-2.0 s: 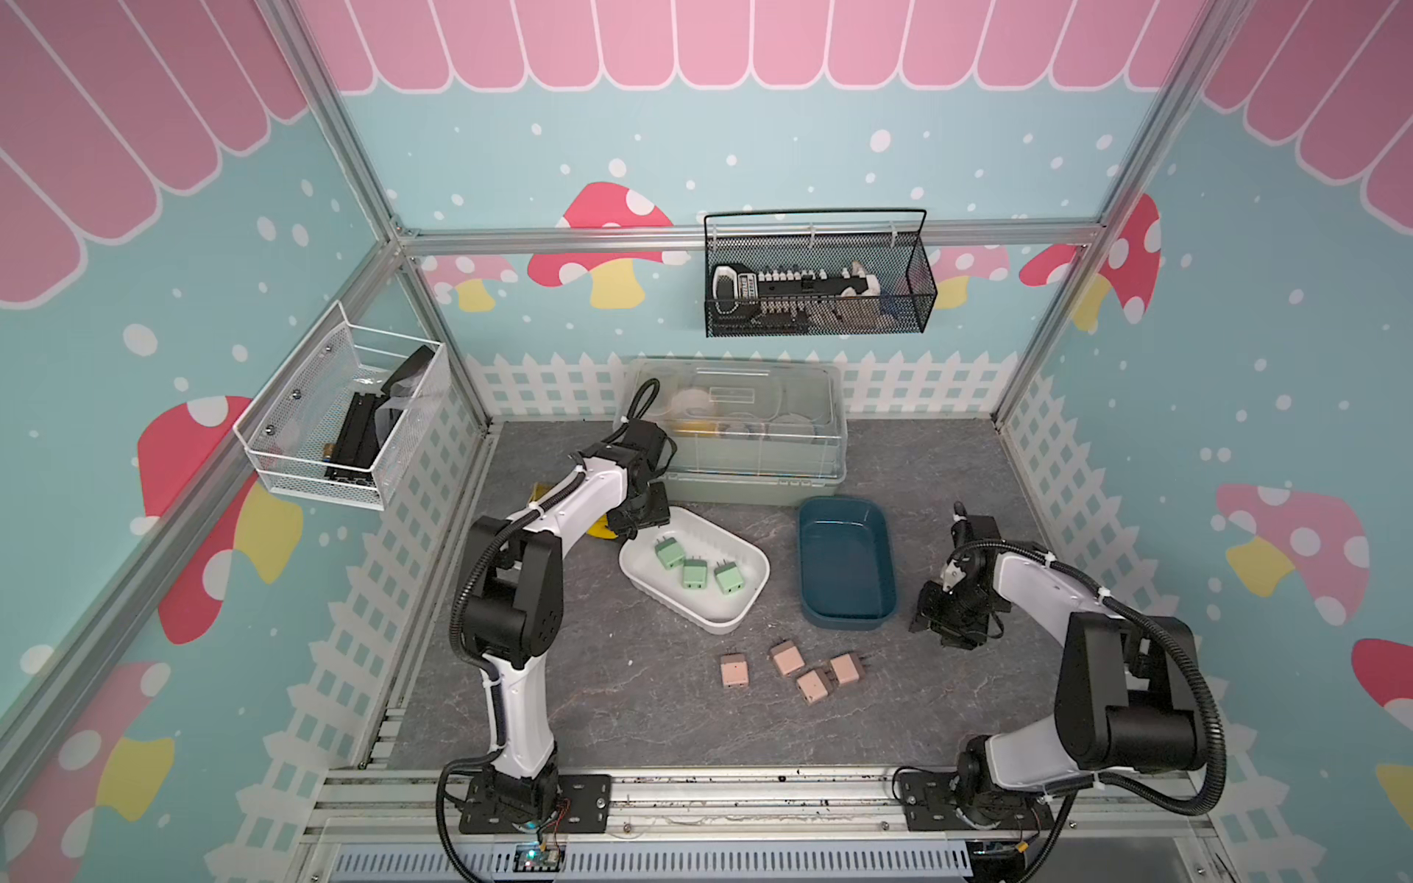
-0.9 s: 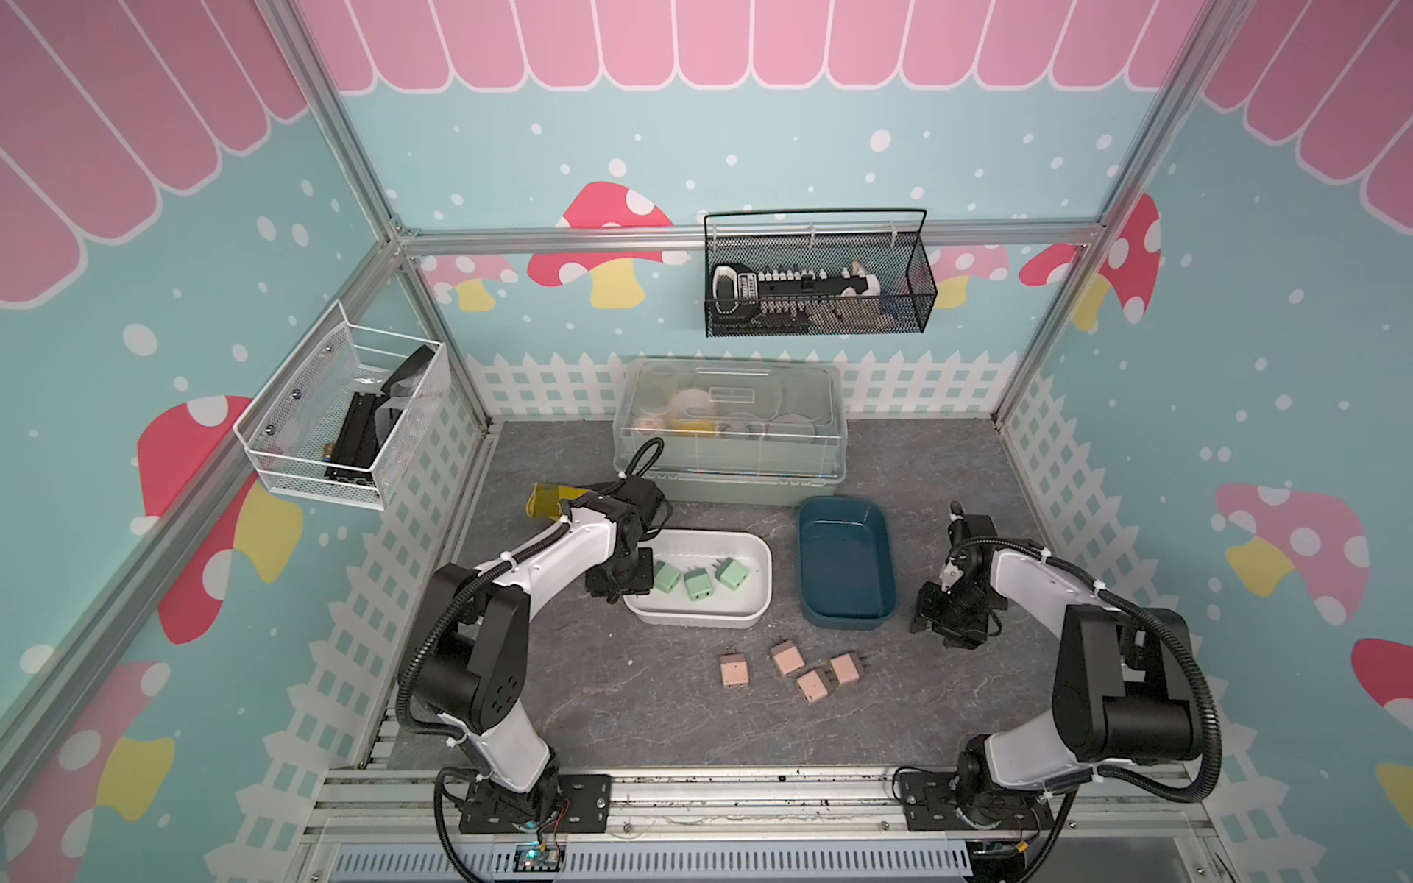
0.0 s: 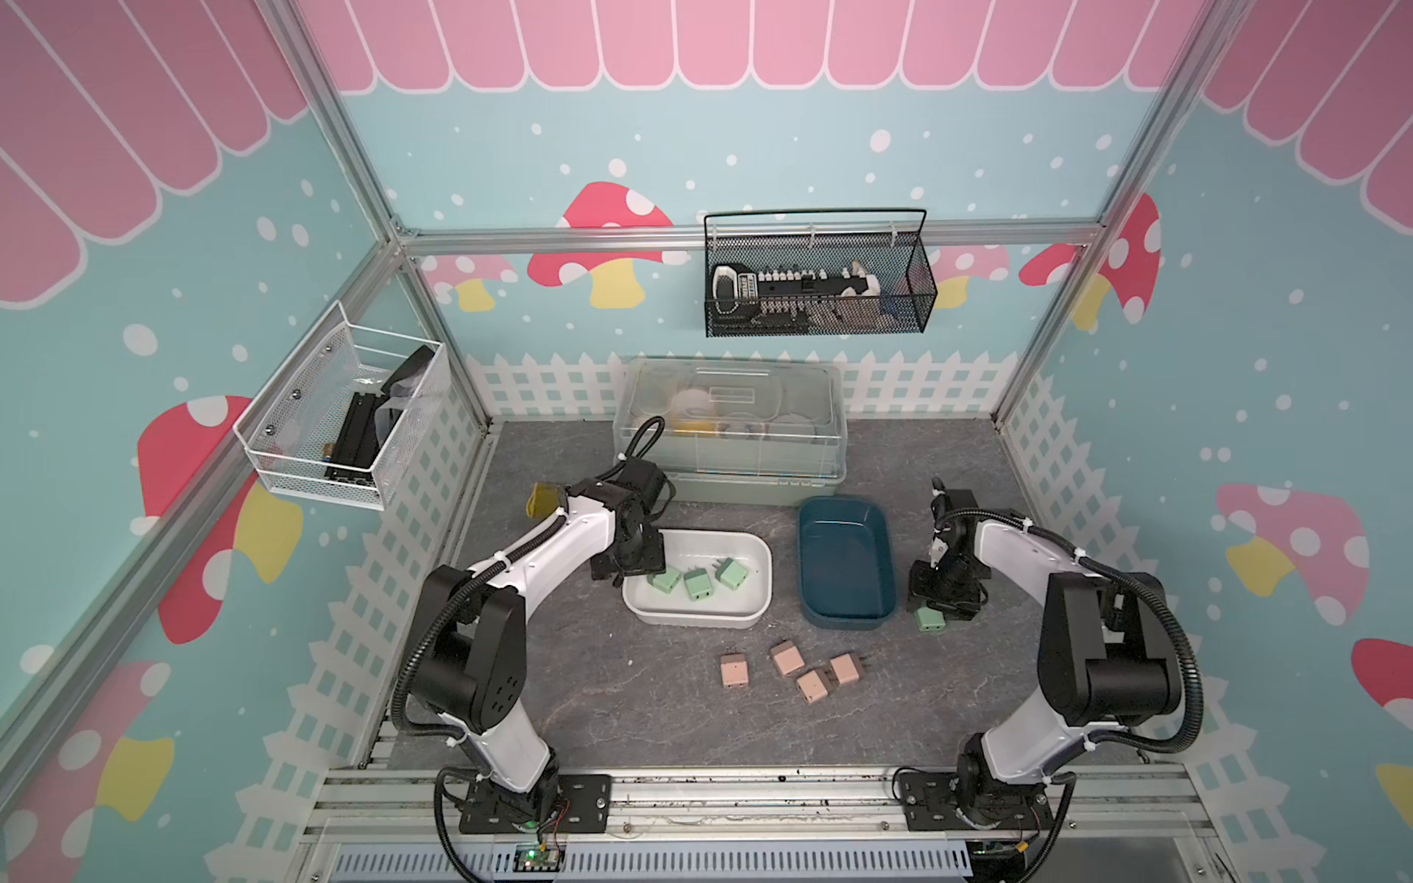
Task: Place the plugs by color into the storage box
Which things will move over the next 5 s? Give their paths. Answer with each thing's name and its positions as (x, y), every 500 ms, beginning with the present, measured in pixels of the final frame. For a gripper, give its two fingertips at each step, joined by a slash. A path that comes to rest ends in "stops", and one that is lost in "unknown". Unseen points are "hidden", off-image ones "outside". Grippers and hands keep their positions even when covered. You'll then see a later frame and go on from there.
white tray: (698, 576) (698, 576) (698, 576) (698, 576) (698, 576) (698, 576) (698, 576) (674, 575) (655, 574) stops
dark teal tray: (846, 561) (846, 561) (846, 561) (846, 561) (846, 561) (846, 561) (846, 561) (846, 561) (876, 563) (910, 565) (910, 565)
green plug: (665, 578) (665, 578) (665, 578) (665, 578) (665, 578) (663, 577) (662, 576) (640, 579) (620, 582) stops
green plug: (698, 585) (698, 585) (698, 585) (698, 585) (695, 585) (689, 582) (688, 581) (667, 581) (646, 581) stops
green plug: (731, 572) (731, 572) (731, 572) (731, 572) hidden hidden (735, 570) (712, 565) (689, 561) (678, 558) (678, 558)
green plug: (929, 616) (932, 618) hidden hidden hidden hidden (720, 594) (699, 591) (680, 588) stops
robot's left gripper: (614, 572)/(654, 568) (617, 570)/(656, 565) (594, 553)/(633, 541) (592, 550)/(632, 539) (584, 561)/(624, 550) (592, 568)/(633, 555) (603, 573)/(642, 558) (594, 594)/(632, 576) (545, 580)/(585, 558) (555, 586)/(595, 566) (572, 585)/(613, 567)
robot's right gripper: (910, 609)/(941, 617) (921, 618)/(940, 623) (868, 517)/(889, 518) (730, 557)/(747, 552) (715, 584)/(732, 577) (709, 607)/(732, 596) (703, 585)/(738, 570) (776, 544)/(817, 539) (787, 570)/(825, 567) (889, 595)/(935, 590) (859, 541)/(902, 545)

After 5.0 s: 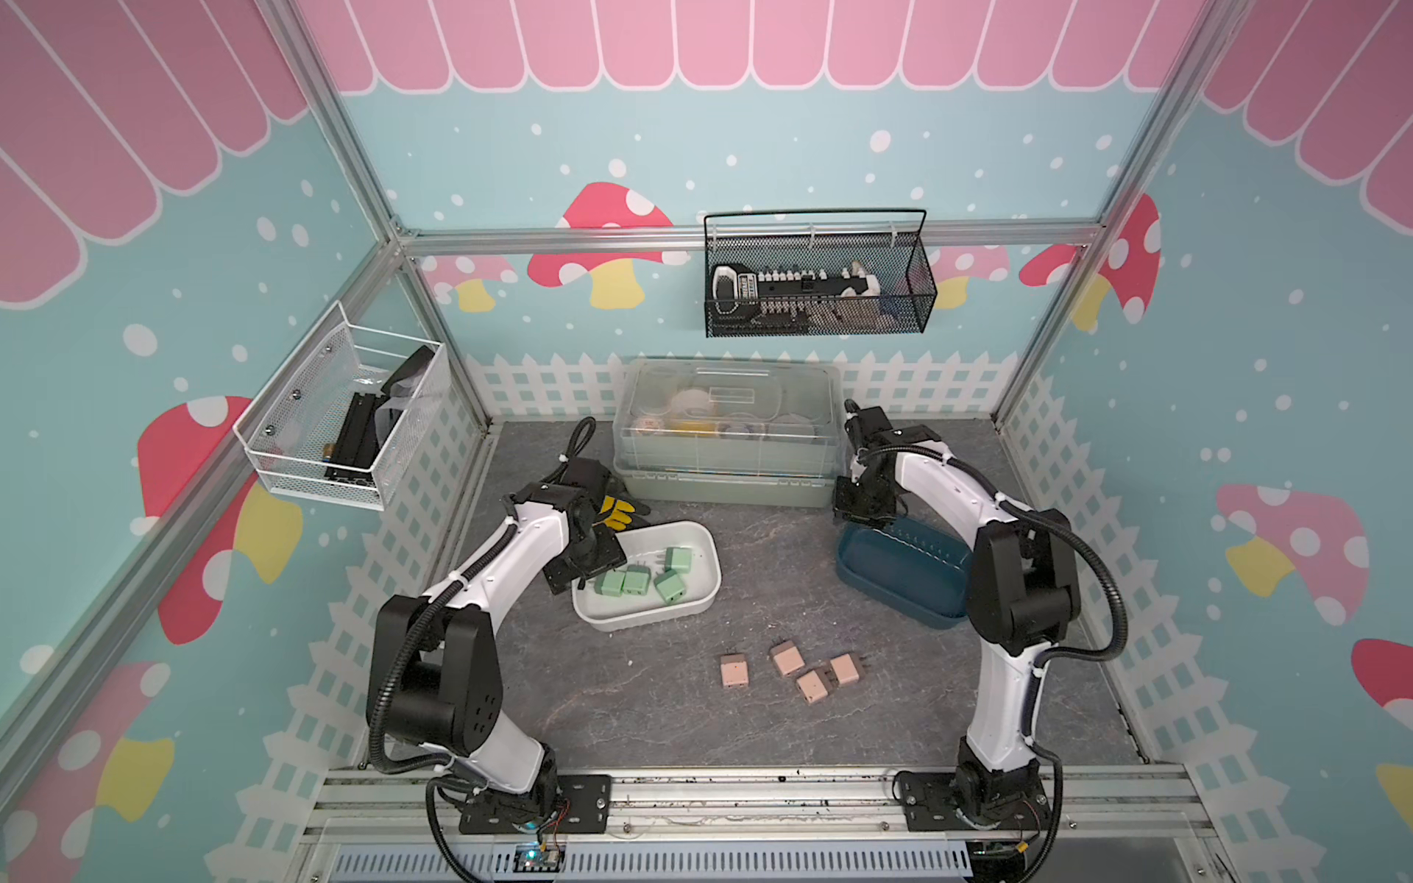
dark teal tray: (910, 565) (914, 565) (932, 581) stops
pink plug: (786, 656) (786, 656) (786, 656) (786, 656) (786, 656) (794, 654) (804, 649) (844, 586) (877, 568) (884, 591) (876, 594)
robot's left gripper: (572, 585)/(613, 567) (568, 592)/(608, 573) (582, 595)/(622, 575) (592, 588)/(631, 568) (595, 587)/(634, 566) (599, 591)/(638, 569) stops
robot's right gripper: (859, 541)/(902, 545) (836, 541)/(843, 543) (852, 583)/(869, 586) (817, 595)/(848, 591) (773, 647)/(806, 632) (771, 662)/(804, 645) (784, 656)/(802, 646) (782, 584)/(800, 576) (877, 569)/(897, 566) (865, 592)/(885, 591) (862, 576)/(896, 575)

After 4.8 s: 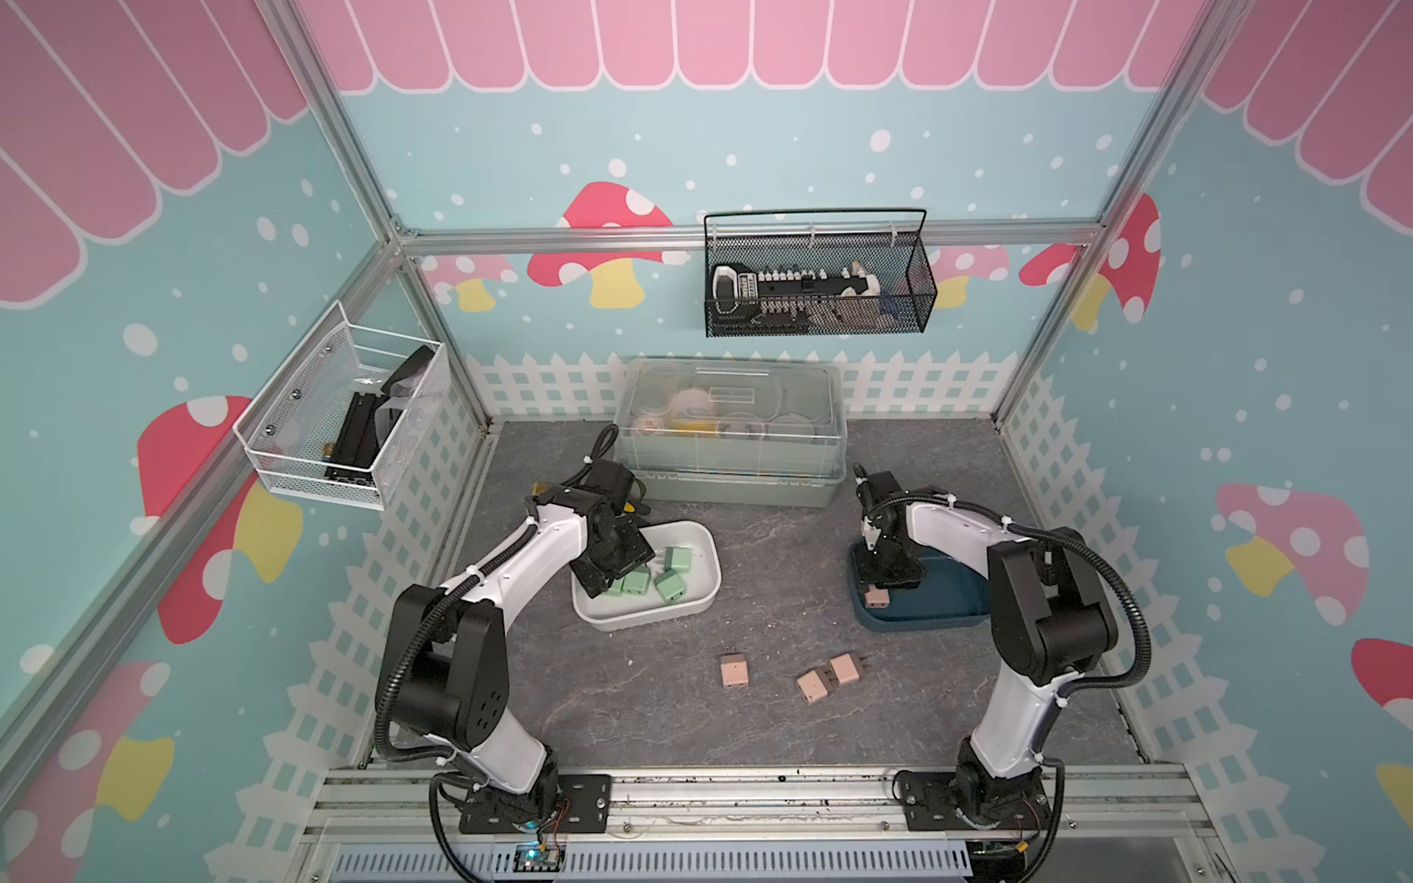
pink plug: (733, 669) (733, 669) (733, 669) hidden hidden hidden hidden hidden (903, 587) (903, 583) hidden
robot's left gripper: (608, 586)/(643, 562) (603, 577)/(640, 552) (579, 579)/(620, 556) (563, 607)/(619, 581) (560, 624)/(616, 599) (559, 624)/(615, 599) (558, 617)/(614, 590) (556, 616)/(612, 588) stops
robot's right gripper: (859, 590)/(889, 589) (847, 556)/(886, 557) (753, 618)/(797, 614) (702, 670)/(747, 664) (719, 676)/(742, 674) (736, 646)/(758, 645) (887, 563)/(908, 566) (897, 584)/(917, 586) (886, 585)/(914, 587) (890, 547)/(931, 552) (845, 629)/(887, 630)

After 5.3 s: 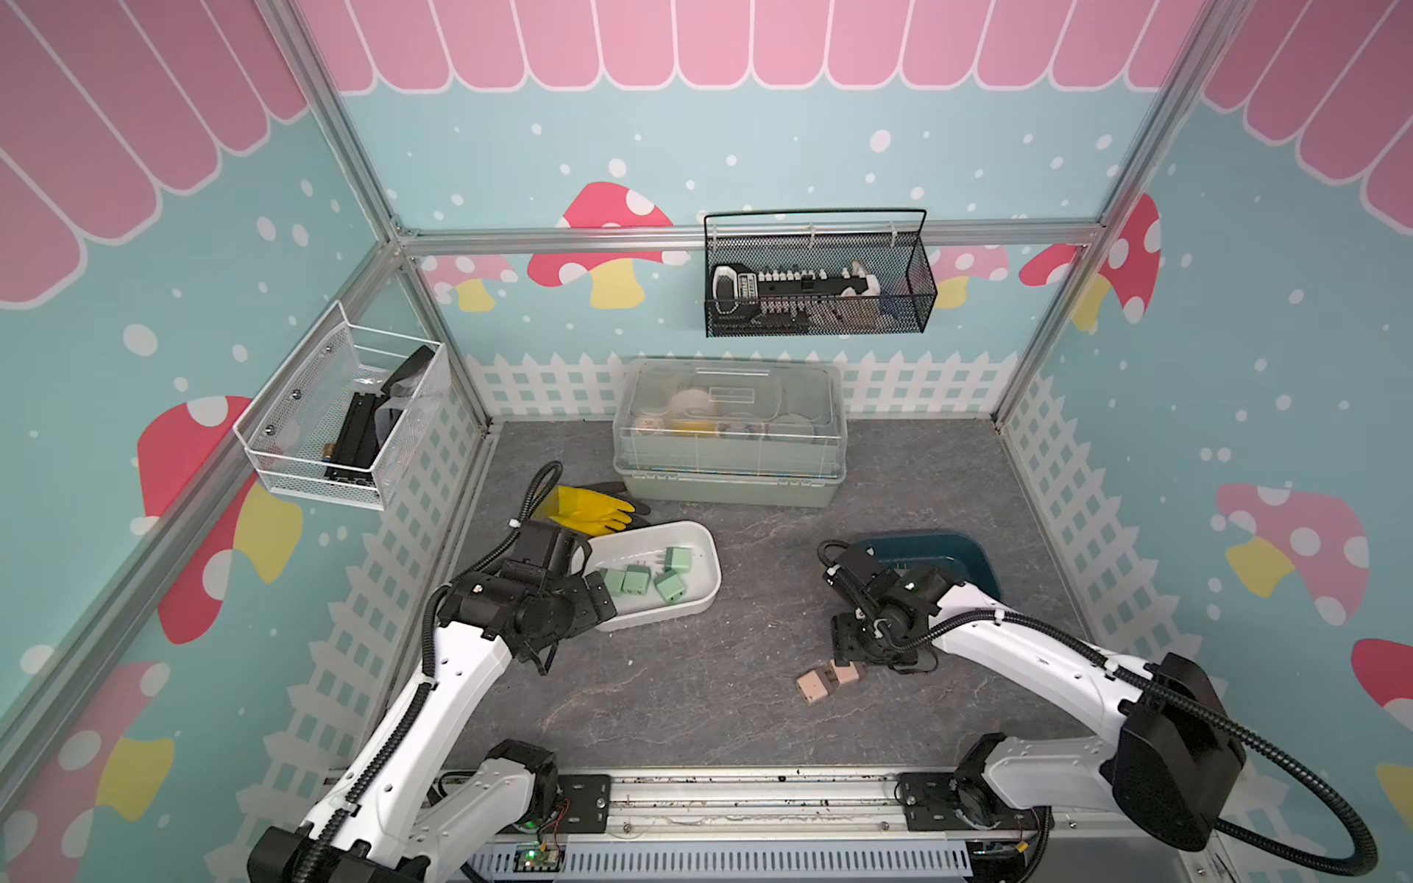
pink plug: (843, 667) (846, 667) (828, 660) (780, 632) (755, 614) hidden hidden hidden hidden hidden (869, 562)
robot's right gripper: (839, 652)/(880, 653) (840, 667)/(879, 666) (818, 661)/(848, 658) (747, 614)/(781, 614) (753, 612)/(787, 599) (740, 623)/(767, 601) (742, 628)/(760, 611) (731, 628)/(756, 605) (738, 618)/(751, 606) (772, 610)/(787, 600) (860, 552)/(878, 548)

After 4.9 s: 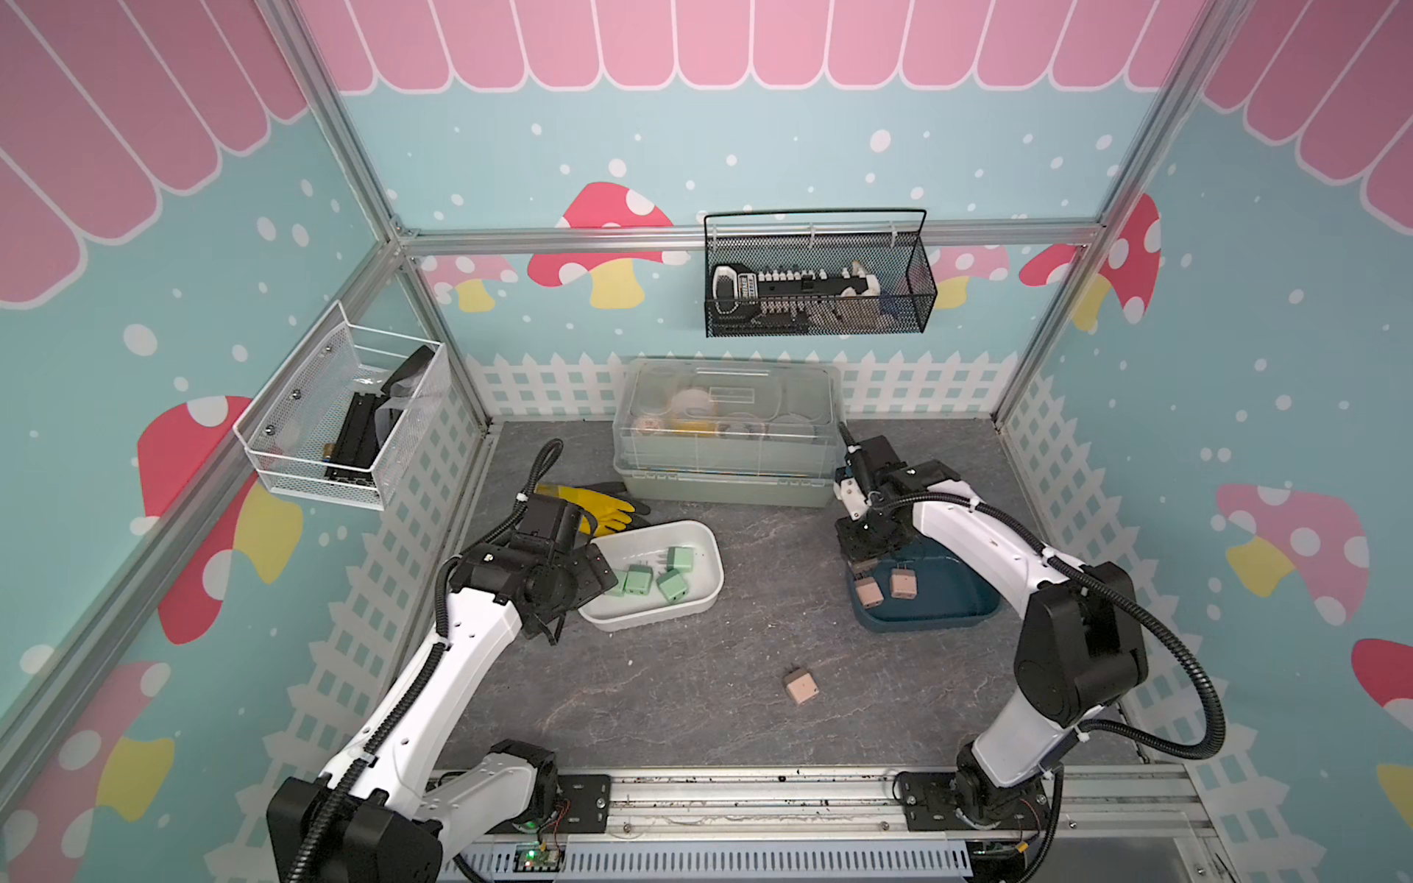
pink plug: (861, 561) (924, 573) (937, 588) (934, 587) (934, 585) (934, 585) (934, 585) (934, 585) (934, 585) hidden hidden
pink plug: (801, 687) (801, 687) (801, 687) (801, 687) (801, 687) (801, 687) (801, 687) hidden hidden (945, 598) (937, 600)
robot's left gripper: (549, 611)/(603, 577) (550, 611)/(603, 577) (550, 611)/(603, 577) (550, 611)/(604, 577) (553, 608)/(606, 575) (559, 607)/(611, 574) (561, 628)/(614, 597) stops
robot's right gripper: (846, 554)/(864, 549) (924, 565)/(944, 565) (924, 584)/(943, 585) (916, 584)/(946, 586) (919, 549)/(960, 552) (783, 611)/(822, 597) (777, 691)/(815, 675) (786, 685)/(805, 679) (790, 616)/(810, 612) (926, 575)/(948, 580) (922, 592)/(942, 595)

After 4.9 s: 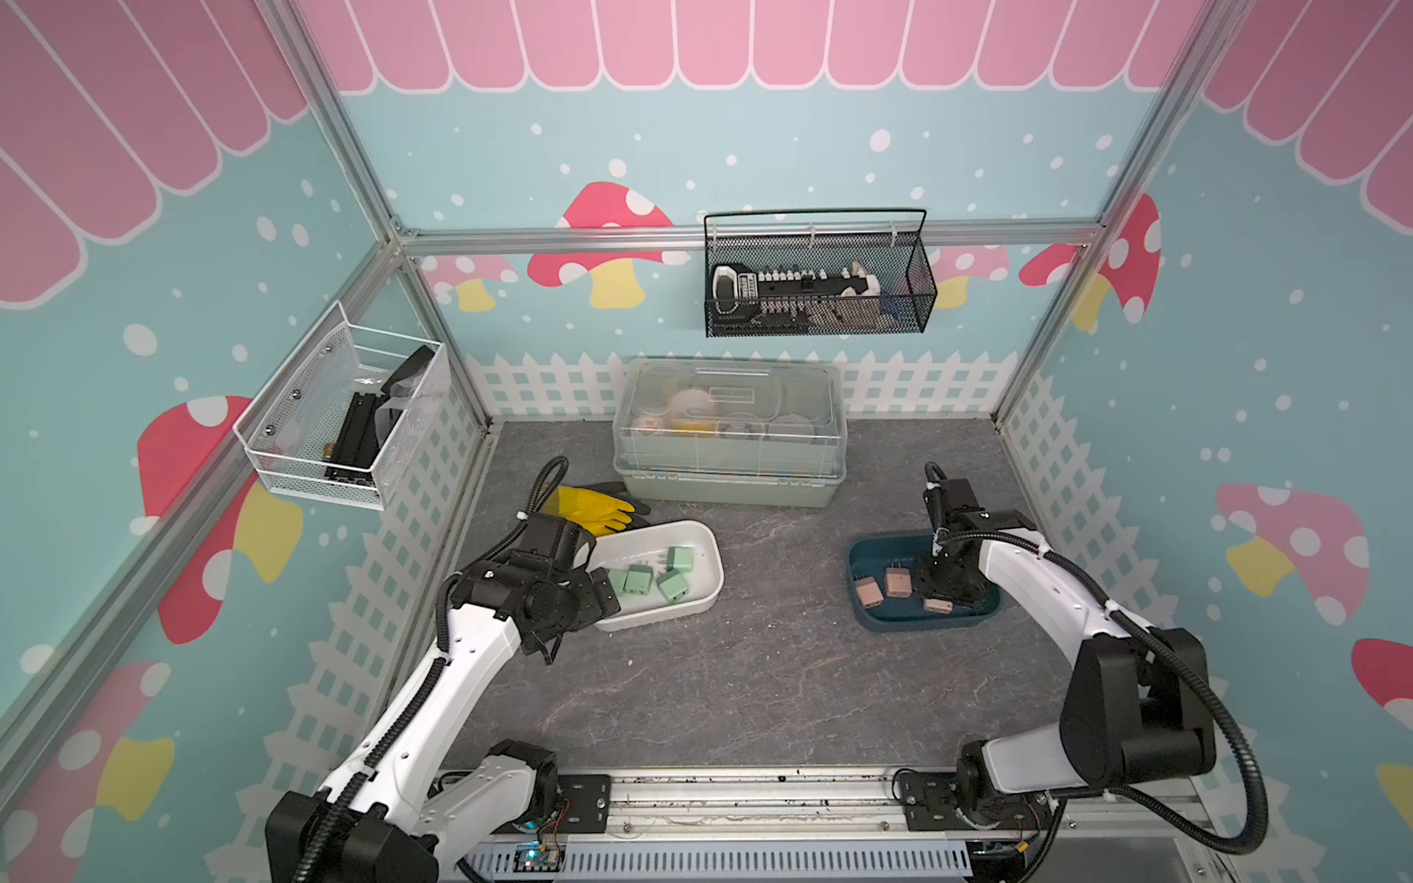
white tray: (649, 574) (649, 574) (649, 574) (649, 574) (649, 574) (649, 574) (671, 568) (706, 558) stops
dark teal tray: (925, 581) (925, 581) (925, 581) (926, 581) (927, 585) (926, 585) (895, 583) (854, 581) stops
green plug: (609, 583) (609, 583) (609, 583) (609, 583) (609, 583) (610, 583) (631, 579) (662, 572) stops
green plug: (638, 581) (638, 581) (638, 581) (638, 581) (638, 581) (638, 581) (657, 576) (688, 569) stops
green plug: (680, 558) (680, 558) (680, 558) (680, 558) (680, 558) (680, 558) (698, 552) (725, 542) stops
green plug: (673, 587) (673, 587) (673, 587) (673, 587) (673, 587) (673, 587) (692, 580) (722, 569) stops
pink plug: (868, 592) (868, 592) (868, 592) (868, 592) (870, 594) (870, 594) (843, 592) (804, 588) stops
pink plug: (899, 581) (895, 581) (893, 580) (892, 579) (892, 581) (894, 581) (869, 581) (830, 577) stops
pink plug: hidden hidden hidden hidden hidden hidden (914, 572) (876, 571) stops
pink plug: (938, 600) (930, 597) (925, 602) (922, 610) (918, 611) (918, 611) (891, 610) (850, 607) stops
robot's left gripper: (553, 629)/(609, 602) (545, 623)/(602, 595) (539, 621)/(597, 594) (539, 622)/(597, 593) (538, 620)/(595, 593) (556, 591)/(606, 574) (607, 577)/(654, 567) (643, 575)/(689, 564) (596, 538)/(647, 515) (508, 587)/(564, 556) (520, 585)/(575, 568)
robot's right gripper: (925, 590)/(946, 594) (916, 594)/(935, 597) (912, 581)/(931, 584) (910, 612)/(930, 615) (897, 598)/(940, 605) (851, 567)/(888, 578) (798, 575)/(824, 581) (756, 564)/(782, 569) (817, 525)/(856, 534) (940, 568)/(999, 582) (965, 590)/(1026, 609)

